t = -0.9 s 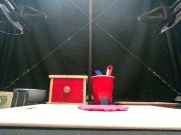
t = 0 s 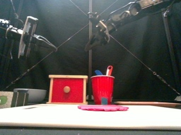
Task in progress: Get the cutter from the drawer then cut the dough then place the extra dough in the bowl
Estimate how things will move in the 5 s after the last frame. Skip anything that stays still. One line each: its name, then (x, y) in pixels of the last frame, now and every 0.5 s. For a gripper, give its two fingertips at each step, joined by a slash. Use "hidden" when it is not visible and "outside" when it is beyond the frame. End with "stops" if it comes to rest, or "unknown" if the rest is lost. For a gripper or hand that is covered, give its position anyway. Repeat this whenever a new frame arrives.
red drawer with wooden knob: (68, 90) (68, 90) (68, 90) (68, 90) (68, 90) (68, 90) (68, 90) (68, 90) (67, 90) (66, 90) (64, 90)
left gripper: (57, 49)/(56, 51) (59, 66)/(58, 68) (63, 77)/(61, 79) (68, 77)/(60, 86) (70, 84)/(59, 94) (72, 87)/(61, 96) (71, 88)/(64, 93) (71, 88)/(64, 92) (70, 88)/(63, 92) (69, 87)/(61, 92) (68, 87)/(60, 93)
right gripper: (85, 50)/(86, 51) (74, 64)/(75, 65) (68, 73)/(70, 74) (69, 75)/(70, 76) (68, 75)/(70, 76) stops

